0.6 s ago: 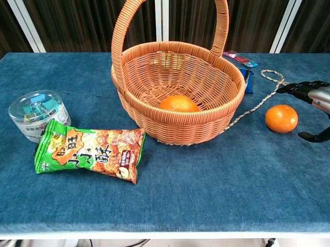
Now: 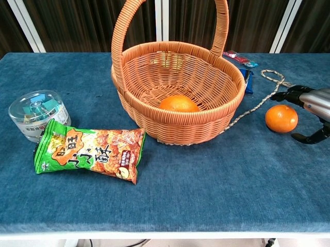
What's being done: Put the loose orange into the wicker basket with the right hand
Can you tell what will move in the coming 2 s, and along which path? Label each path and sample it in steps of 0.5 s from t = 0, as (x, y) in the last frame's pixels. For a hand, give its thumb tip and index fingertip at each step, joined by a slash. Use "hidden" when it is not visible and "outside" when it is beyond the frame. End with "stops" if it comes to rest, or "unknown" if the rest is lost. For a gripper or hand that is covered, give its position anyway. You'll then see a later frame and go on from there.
small orange: (282, 118) (282, 103) (275, 56) (206, 77) (198, 94)
right robot hand: (292, 135)/(271, 98) (289, 118)/(273, 89) (283, 77)/(266, 36) (216, 93)/(197, 59) (203, 97)/(175, 55)

